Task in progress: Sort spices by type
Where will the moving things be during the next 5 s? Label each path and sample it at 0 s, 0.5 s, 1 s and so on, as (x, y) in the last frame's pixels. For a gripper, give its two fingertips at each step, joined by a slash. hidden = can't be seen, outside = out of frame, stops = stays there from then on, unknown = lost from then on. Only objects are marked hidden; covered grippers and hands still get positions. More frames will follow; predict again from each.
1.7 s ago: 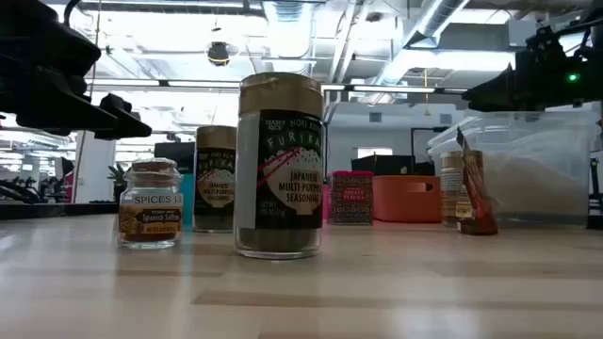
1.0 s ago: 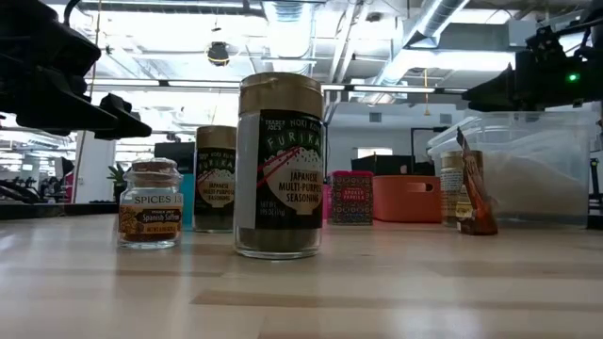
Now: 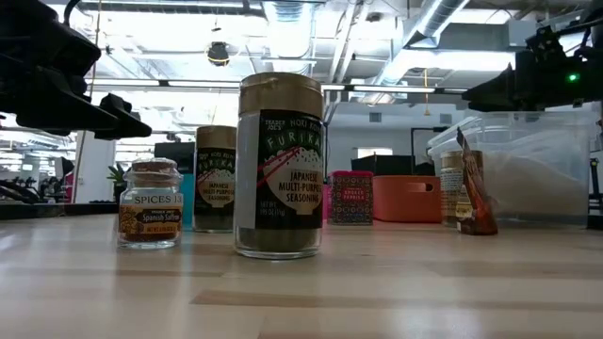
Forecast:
robot's left gripper: (143, 142)/(112, 138) (143, 142)/(112, 138) (143, 142)/(112, 138) (143, 142)/(113, 139) (150, 139)/(123, 144) (149, 134)/(130, 110) (153, 120)/(138, 90) (171, 68)/(153, 37) (194, 55)/(178, 31) (226, 80)/(219, 68) (243, 119)/(233, 96)
robot's right gripper: (462, 99)/(469, 109) (462, 99)/(469, 109) (462, 99)/(469, 109) (462, 100)/(469, 109) (462, 99)/(469, 109) (463, 83)/(468, 105) (463, 80)/(467, 106) (468, 56)/(460, 87) (462, 41)/(456, 62) (412, 7)/(410, 22) outside/(385, 17)

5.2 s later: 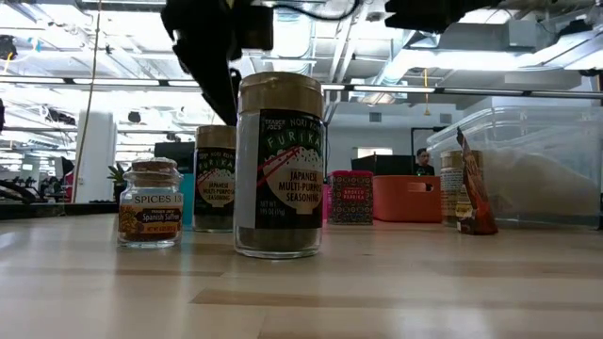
furikake seasoning jar with gold lid: (218, 179) (218, 179) (224, 179) (237, 109) (227, 132) (215, 172) (213, 189) stops
robot's left gripper: (239, 137)/(229, 121) (231, 158)/(218, 151) (235, 159)/(224, 154) (231, 100)/(228, 91) (228, 128)/(235, 127) (212, 163)/(222, 163) (214, 159)/(226, 159) (258, 92)/(256, 75) (286, 76)/(278, 42) (313, 101)/(280, 51) (305, 130)/(260, 109)
robot's right gripper: (386, 6)/(387, 22) (386, 8)/(387, 24) (385, 13)/(387, 30) (386, 14)/(388, 31) (385, 13)/(387, 31) (381, 27)/(385, 42) (381, 29)/(385, 44) (392, 35)/(397, 49) (407, 56)/(413, 69) stops

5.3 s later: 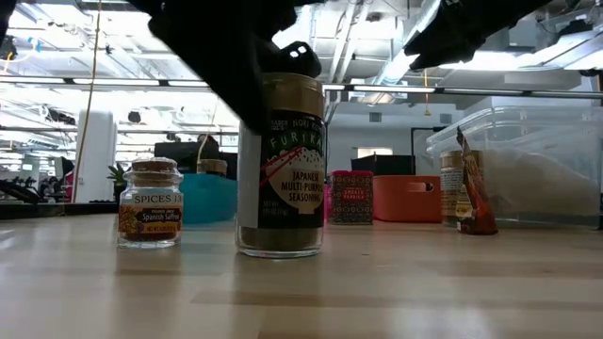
furikake seasoning jar with gold lid: (281, 166) (284, 159) (267, 159) (247, 160) (242, 170) (241, 183) (241, 189) stops
robot's left gripper: (310, 146)/(264, 133) (305, 139)/(286, 126) (290, 91)/(294, 88) (250, 134)/(261, 135) (246, 161)/(257, 162) (241, 164)/(253, 166) (245, 160)/(257, 162) (275, 129)/(278, 130) (295, 116)/(294, 112) (304, 125)/(305, 127) (268, 92)/(267, 87)
robot's right gripper: (403, 53)/(409, 67) (403, 53)/(409, 67) (403, 52)/(409, 66) (403, 52)/(409, 65) (402, 47)/(407, 61) (402, 46)/(407, 61) (404, 50)/(409, 64) (401, 60)/(407, 74) (414, 79)/(421, 90) (422, 118)/(420, 114) (447, 149)/(430, 142)

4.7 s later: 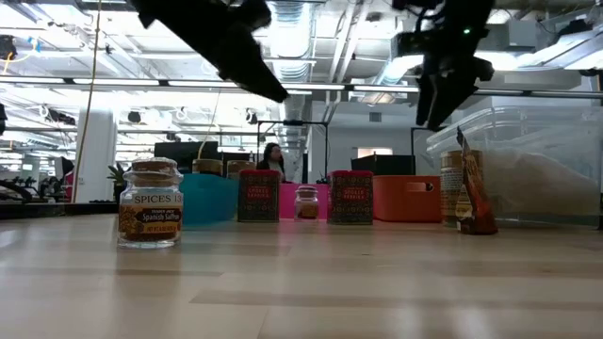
gold-lidded spice jar with nutrition label: (462, 189) (460, 189) (459, 189) (453, 186) (402, 149) (407, 136) (411, 132) (442, 156) (476, 179) (473, 180) (470, 180)
orange taco seasoning packet: (475, 186) (475, 186) (476, 186) (479, 186) (479, 186) (479, 186) (479, 186) (486, 187) (494, 187) stops
robot's left gripper: (284, 98)/(285, 96) (266, 93)/(265, 89) (262, 98)/(259, 95) (261, 99)/(257, 97) (256, 104)/(252, 101) (254, 106)/(248, 96) (258, 103)/(253, 91) (253, 108)/(249, 96) (250, 110)/(246, 99) (242, 116)/(236, 103) (242, 115)/(235, 101)
robot's right gripper: (426, 132)/(417, 127) (461, 160)/(441, 155) (473, 179)/(451, 175) (471, 178)/(453, 175) (420, 147)/(399, 143) (416, 130)/(377, 119) (440, 127)/(398, 123) (505, 165)/(454, 162) (490, 158)/(433, 154) (473, 101)/(427, 108) (537, 122)/(488, 124)

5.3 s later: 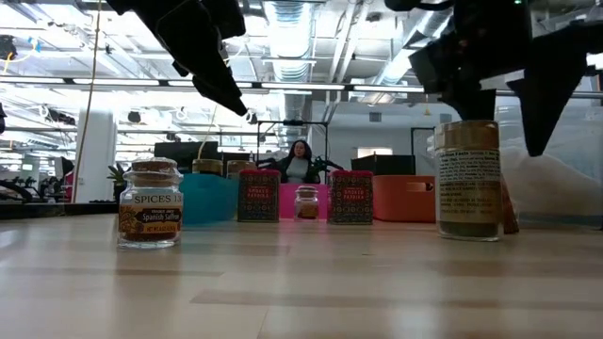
gold-lidded spice jar with nutrition label: (468, 181) (420, 178) (367, 177) (367, 177) (367, 177) (367, 177) (367, 177) (368, 175) (340, 121) (308, 102) (278, 147)
robot's left gripper: (245, 112)/(239, 98) (245, 112)/(239, 98) (267, 96)/(256, 70) (324, 77)/(321, 46) (379, 100)/(379, 80) (384, 113)/(376, 92) (385, 144)/(374, 135) (382, 163)/(375, 161) (350, 97)/(349, 92) (310, 106)/(316, 104) (277, 142)/(287, 143)
robot's right gripper: (534, 157)/(484, 153) (442, 159)/(406, 153) (430, 168)/(404, 160) (410, 105)/(406, 104) (411, 24)/(420, 33) (420, 40)/(431, 45) (418, 35)/(429, 42) stops

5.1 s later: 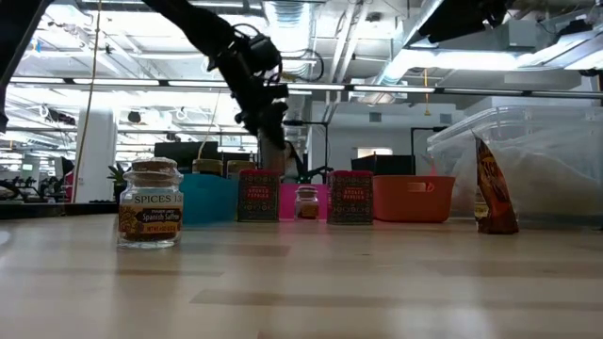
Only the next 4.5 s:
furikake seasoning jar with gold lid: (241, 189) (230, 189) stops
gold-lidded spice jar with nutrition label: (272, 156) (259, 178) (255, 186) stops
small corked saffron jar: (151, 204) (151, 204) (151, 204) (151, 204) (151, 204) (151, 204) (151, 204) (151, 204) (157, 204) (177, 202)
robot's left gripper: (273, 148)/(283, 149) (257, 167)/(267, 168) (255, 173)/(266, 174) (253, 175)/(266, 175) (269, 143)/(283, 144) (278, 95)/(284, 98) (226, 77)/(197, 54) (195, 157)/(140, 143) (175, 209)/(125, 216) (185, 217)/(158, 220)
robot's right gripper: (419, 32)/(430, 40) (417, 34)/(427, 42) (416, 33)/(426, 41) (416, 33)/(426, 41) (416, 33)/(426, 41) (420, 49)/(429, 53) (413, 41)/(424, 47) stops

